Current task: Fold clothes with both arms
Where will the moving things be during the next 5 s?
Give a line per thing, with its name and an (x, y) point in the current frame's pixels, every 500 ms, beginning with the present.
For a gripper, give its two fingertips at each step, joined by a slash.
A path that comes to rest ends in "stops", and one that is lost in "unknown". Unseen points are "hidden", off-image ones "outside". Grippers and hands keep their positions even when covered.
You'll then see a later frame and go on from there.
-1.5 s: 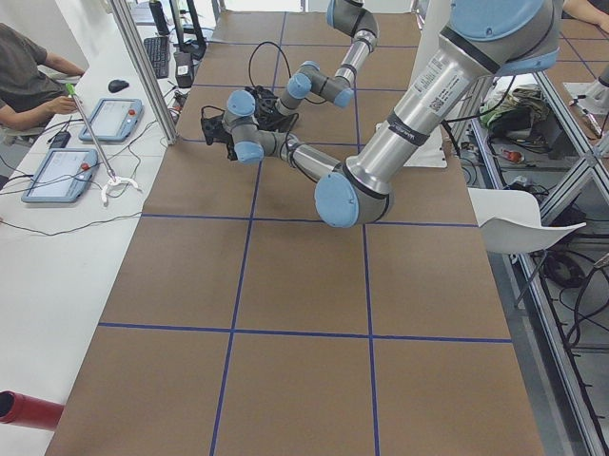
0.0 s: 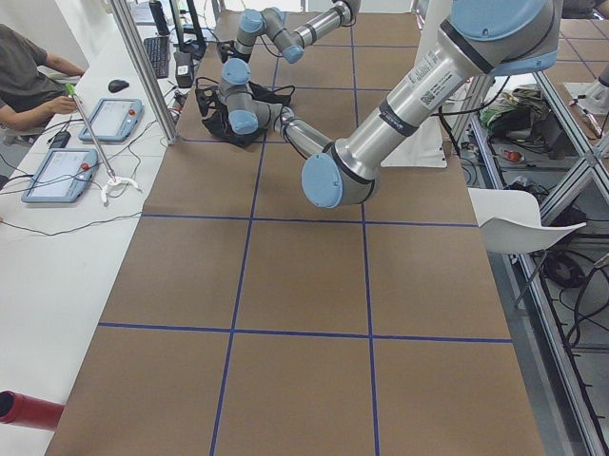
robot's left gripper: (225, 130)/(219, 109) (224, 130)/(218, 108) (223, 131)/(217, 109) (218, 139)/(216, 116) (215, 176)/(221, 153) (209, 210)/(220, 187) (212, 226)/(225, 205) (217, 248)/(231, 227) (220, 265)/(238, 245) (225, 288)/(246, 264) (240, 322)/(259, 294)
robot's right gripper: (235, 79)/(235, 79) (232, 85)/(232, 84) (232, 86)/(228, 75) (239, 66)/(234, 53) (249, 38)/(248, 27) (258, 28)/(257, 17) (269, 28)/(267, 18) (280, 24)/(280, 14) (284, 15)/(287, 8) (289, 10)/(290, 4) (297, 5)/outside

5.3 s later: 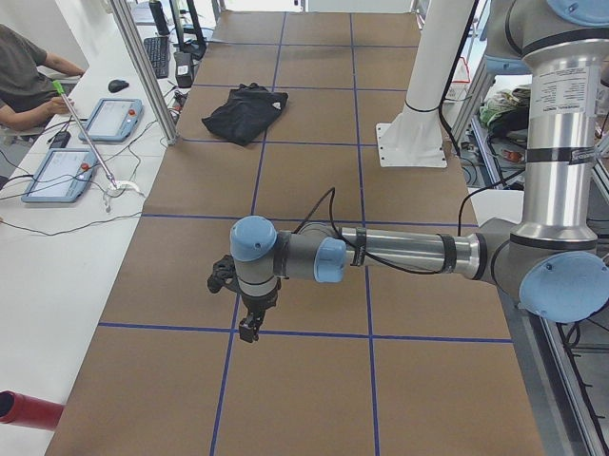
robot's left gripper: (255, 336)/(272, 305) (276, 318)/(290, 287) (269, 324)/(282, 292) (271, 331)/(283, 298) (270, 332)/(282, 299) (269, 332)/(281, 299) (269, 336)/(280, 304) (267, 335)/(275, 301) stops

